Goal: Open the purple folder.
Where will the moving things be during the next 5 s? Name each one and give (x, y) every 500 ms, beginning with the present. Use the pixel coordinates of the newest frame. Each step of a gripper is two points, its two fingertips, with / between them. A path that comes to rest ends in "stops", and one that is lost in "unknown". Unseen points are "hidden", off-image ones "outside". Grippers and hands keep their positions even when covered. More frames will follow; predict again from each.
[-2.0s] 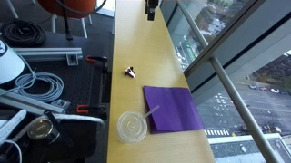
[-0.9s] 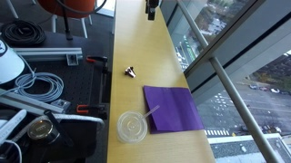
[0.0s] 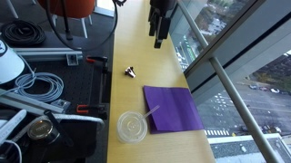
purple folder: (173, 109) (173, 109) (173, 109) (173, 109) (173, 109) (173, 109) (173, 109) (173, 107) (175, 103) (179, 102) (174, 90)
gripper: (157, 48)/(152, 37) (165, 78)/(158, 61) (171, 111)/(164, 88) (172, 132)/(167, 108) (169, 141)/(168, 117) (163, 136)/(165, 114) (161, 134)/(163, 115) (161, 127)/(162, 120) (170, 113)/(170, 113) (187, 90)/(187, 90) (176, 71)/(176, 71)

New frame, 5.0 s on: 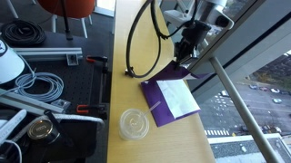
purple folder: (174, 90) (177, 95) (180, 99) (185, 114) (182, 110) (179, 104) (178, 94) (173, 87) (169, 83) (168, 83) (167, 85)
gripper: (176, 71)/(176, 71) (174, 64)/(174, 64) (190, 71)/(190, 71) (194, 78)/(193, 78) (174, 62)/(174, 62) (168, 61)/(168, 61) (166, 52)/(166, 52) (159, 47)/(158, 47) (153, 43)/(153, 43) (155, 40)/(152, 42) (164, 34)/(158, 32)

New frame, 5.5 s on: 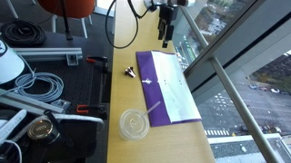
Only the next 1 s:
gripper: (164, 48)/(160, 40) (165, 44)/(160, 34) (163, 42)/(157, 32)

